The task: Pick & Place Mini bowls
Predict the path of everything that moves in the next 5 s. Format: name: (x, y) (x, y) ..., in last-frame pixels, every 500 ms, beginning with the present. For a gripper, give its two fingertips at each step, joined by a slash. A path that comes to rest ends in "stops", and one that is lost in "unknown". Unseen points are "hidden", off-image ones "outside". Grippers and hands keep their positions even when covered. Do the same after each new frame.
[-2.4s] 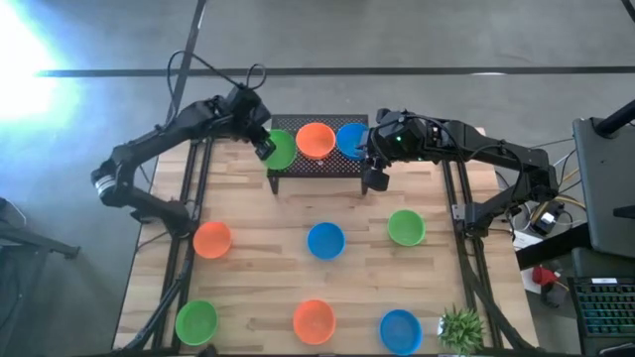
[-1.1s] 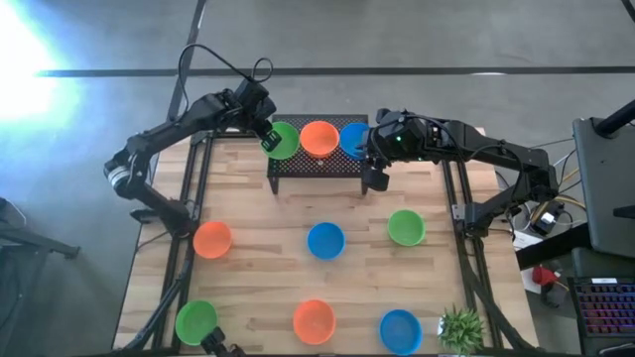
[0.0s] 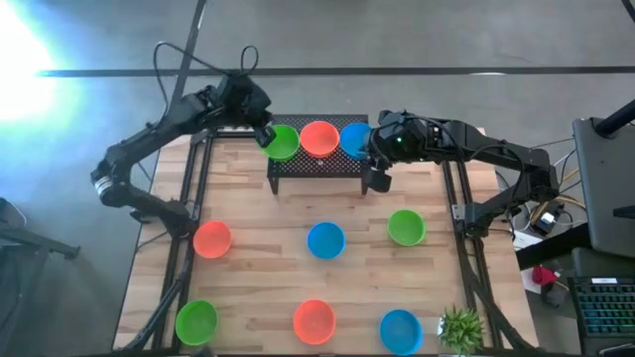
green mini bowl: (406, 228) (406, 228) (406, 228) (406, 228) (406, 228) (406, 228) (406, 228) (408, 226) (403, 220) (394, 212) (382, 206)
robot's left gripper: (271, 113)/(273, 116) (269, 153)/(270, 154) (277, 197)/(277, 197) (278, 206)/(278, 206) (278, 206)/(278, 206) (277, 206)/(277, 206) (278, 206)/(277, 206) (277, 206)/(277, 206) (277, 207)/(277, 207) (278, 206)/(278, 207) (286, 195)/(287, 203)
robot's right gripper: (358, 156)/(358, 152) (368, 175)/(369, 171) (385, 200)/(387, 198) (393, 216)/(395, 213) (389, 224)/(395, 220) (388, 232)/(392, 229) (387, 236)/(391, 233) (388, 234)/(391, 233) (389, 233)/(389, 233) (380, 226)/(380, 226) (376, 225)/(376, 225)

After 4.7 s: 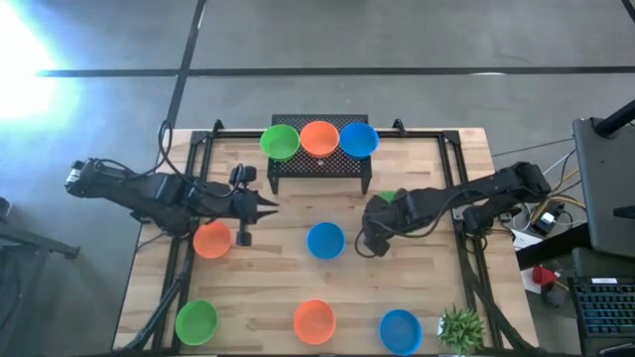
green mini bowl: (390, 209) (376, 202) (367, 194) (358, 190) (352, 193) (351, 195) (349, 194) (347, 193) (345, 194) (343, 196) (341, 199)
robot's left gripper: (279, 204)/(279, 209) (293, 195)/(294, 202) (313, 199)/(314, 206) (322, 191)/(325, 197) (331, 191)/(334, 197) (333, 189)/(336, 195) (328, 182)/(332, 188) (326, 178)/(331, 183) (324, 182)/(329, 186) stops
robot's right gripper: (380, 224)/(380, 224) (372, 223)/(372, 222) (366, 214)/(366, 214) (361, 209)/(361, 209) (357, 212)/(357, 212) (356, 214)/(356, 214) (356, 212)/(356, 212) stops

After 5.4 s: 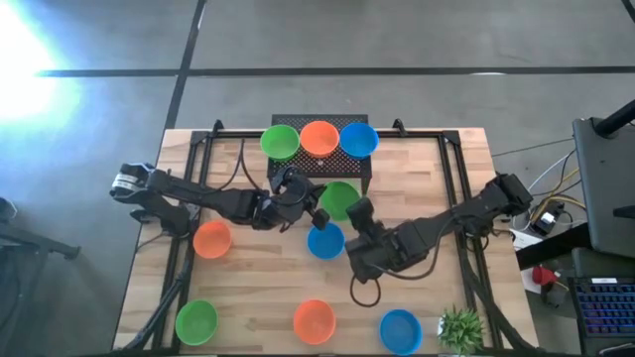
green mini bowl: (339, 201) (332, 197) (313, 179) (290, 152) (273, 133) (276, 136) (276, 137) stops
robot's left gripper: (326, 185)/(326, 185) (321, 180)/(321, 180) (304, 161)/(304, 161) (276, 122)/(276, 122) (263, 114)/(263, 114) (268, 120)/(268, 120) (269, 120)/(269, 121) (268, 117)/(270, 119) (270, 112)/(271, 114) (270, 122)/(270, 122) (273, 119)/(273, 119)
robot's right gripper: (354, 223)/(351, 215) (356, 228)/(354, 219) (365, 231)/(365, 220) (367, 228)/(367, 218) stops

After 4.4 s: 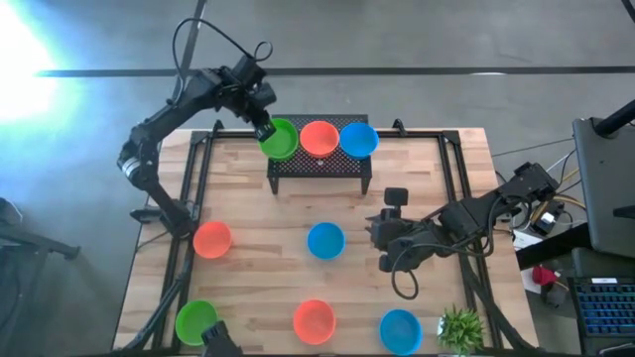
robot's left gripper: (270, 121)/(270, 121) (271, 117)/(271, 117) (280, 150)/(280, 150) (284, 206)/(284, 206) (287, 224)/(287, 224) stops
robot's right gripper: (366, 226)/(367, 220) (366, 226)/(367, 220) (366, 226)/(367, 220) (362, 231)/(363, 226) (353, 237)/(354, 233) (348, 235)/(350, 230) (349, 228)/(354, 222) (342, 234)/(347, 228) (339, 231)/(344, 226) (338, 235)/(342, 230) (339, 235)/(339, 235)

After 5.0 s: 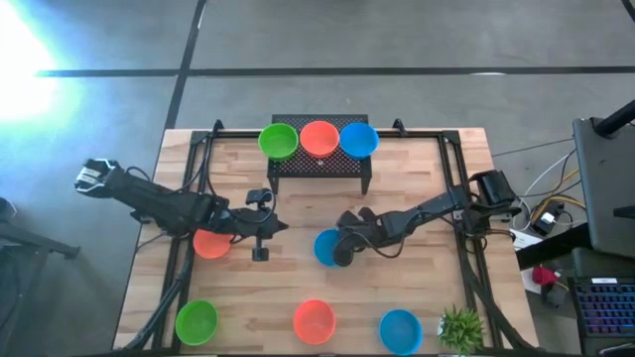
blue mini bowl: (332, 248) (332, 248) (332, 248) (334, 243) (336, 239) (345, 217) (353, 195) (360, 176) (362, 172) (364, 160) (361, 151)
robot's right gripper: (339, 235)/(339, 235) (339, 235)/(339, 234) (339, 234)/(339, 234) (337, 232)/(338, 231) (340, 223)/(340, 223) (346, 208)/(346, 208) (359, 183)/(359, 182) (368, 160)/(368, 160) (368, 158)/(369, 157) (373, 142)/(374, 142) (373, 129)/(373, 129)

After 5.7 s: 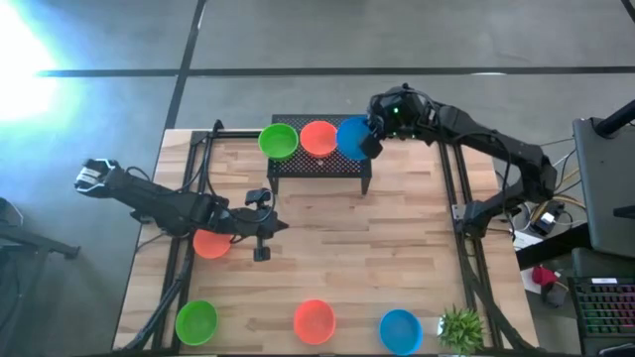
robot's left gripper: (289, 226)/(289, 226) (289, 226)/(289, 226) (289, 226)/(289, 226) (289, 226)/(289, 226) (289, 226)/(289, 226) (289, 226)/(289, 226) (289, 226)/(289, 226) (289, 226)/(289, 226) (289, 226)/(289, 226) (290, 242)/(290, 242) (289, 274)/(289, 274)
robot's right gripper: (364, 123)/(364, 123) (371, 111)/(371, 111) (370, 116)/(370, 116) (371, 124)/(371, 124) (370, 123)/(370, 123) (370, 123)/(371, 123) (368, 125)/(372, 121) (367, 124)/(372, 121) (373, 120)/(374, 119) (364, 169)/(364, 169) (367, 217)/(367, 217)

